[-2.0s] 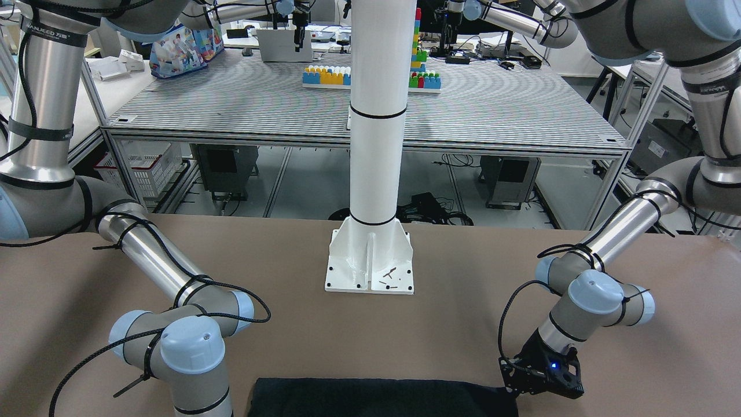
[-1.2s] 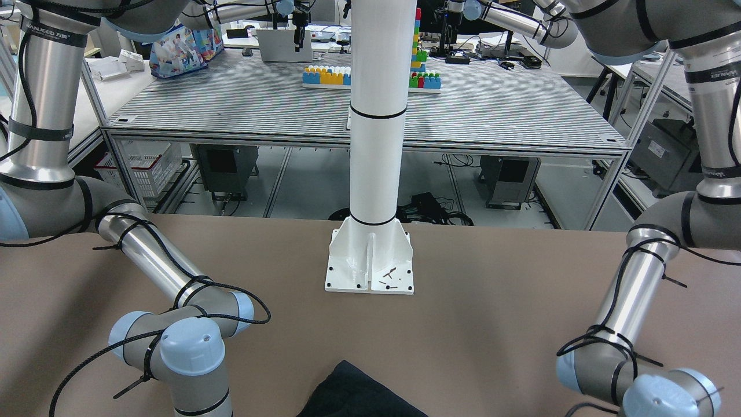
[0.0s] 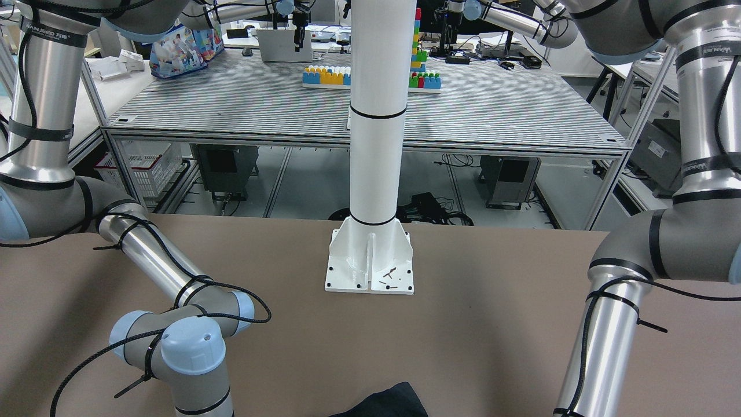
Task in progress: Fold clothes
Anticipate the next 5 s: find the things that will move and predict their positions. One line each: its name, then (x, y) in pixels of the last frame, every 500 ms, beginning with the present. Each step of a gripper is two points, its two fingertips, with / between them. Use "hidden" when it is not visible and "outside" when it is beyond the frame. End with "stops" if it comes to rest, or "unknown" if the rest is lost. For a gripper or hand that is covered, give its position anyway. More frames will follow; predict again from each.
black garment: (387, 404) (387, 404) (387, 404) (387, 404) (380, 402) (372, 400) (366, 397) (365, 393) (365, 389) stops
left gripper: outside outside outside outside outside outside (286, 412)/(292, 409) (291, 399)/(297, 396) (296, 386)/(302, 383) (299, 374)/(308, 370) (294, 365)/(320, 361)

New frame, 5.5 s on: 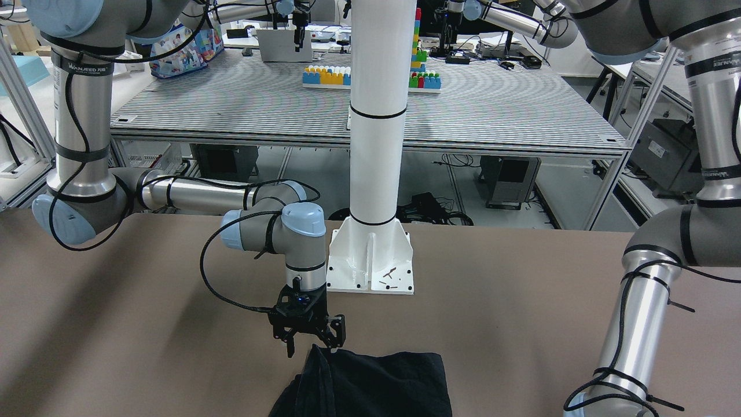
black garment: (365, 386) (365, 386) (365, 386) (365, 386) (365, 386) (365, 386) (365, 386) (364, 386) (354, 383) (345, 381) (342, 380)
left gripper: (289, 356)/(332, 352) (302, 368)/(344, 359) (317, 372)/(348, 367) (321, 372)/(345, 367) (325, 372)/(341, 366) (322, 370)/(335, 365) (319, 368)/(330, 364) (314, 367)/(325, 364) (290, 376)/(318, 371) (265, 385)/(310, 379) outside

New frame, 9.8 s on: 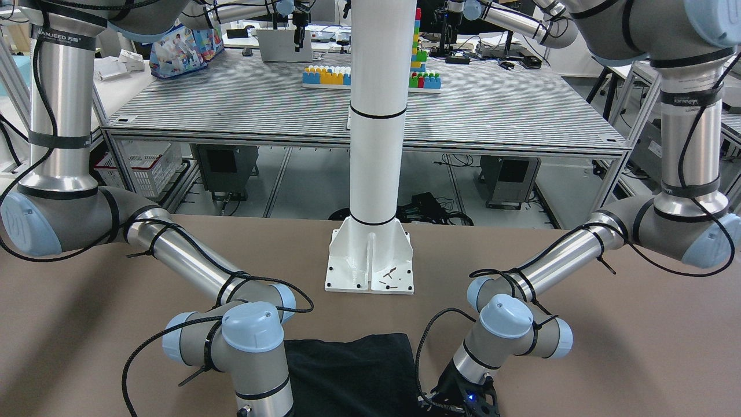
black garment: (342, 380) (355, 380) (368, 381) (376, 381) stops
left gripper: outside outside outside outside outside (330, 387)/(374, 390) (324, 386)/(364, 386) (319, 386)/(357, 382) (319, 385)/(356, 382) (312, 382)/(348, 381) (296, 377)/(328, 377)
right gripper: outside outside outside outside outside (452, 357)/(478, 362) (443, 354)/(465, 359) (438, 352)/(455, 357) (442, 353)/(451, 357) stops

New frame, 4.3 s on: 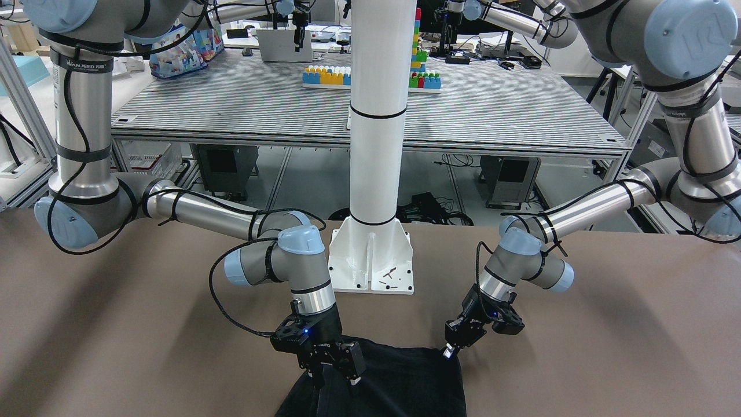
left gripper: (318, 385)/(355, 382) (302, 379)/(336, 379) (296, 373)/(324, 374) (308, 367)/(328, 367) (321, 361)/(332, 360) (327, 358)/(334, 356) (325, 359)/(333, 357) (326, 359)/(334, 357) (328, 359)/(336, 356) stops

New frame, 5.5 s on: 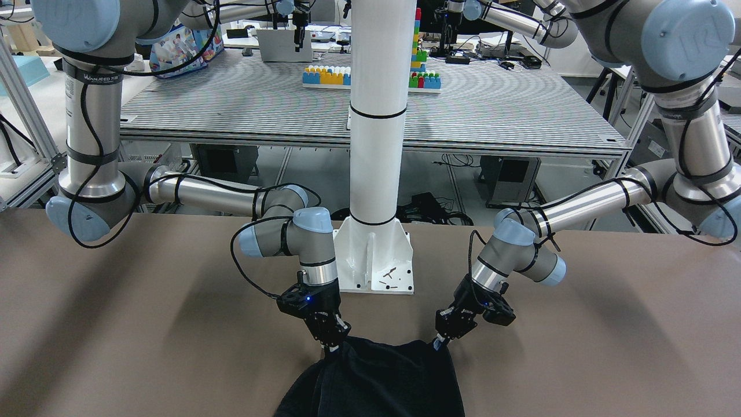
black garment: (374, 381) (373, 356) (374, 355) (374, 379) (368, 398) (362, 412) hidden hidden hidden hidden (308, 415)
left gripper: (329, 351)/(336, 347) (323, 306)/(330, 303) (312, 304)/(320, 302) (296, 343)/(304, 342) outside outside outside outside outside outside outside
right gripper: (434, 345)/(439, 349) (446, 295)/(451, 298) (461, 301)/(467, 305) (472, 345)/(479, 349) outside outside outside outside outside outside outside

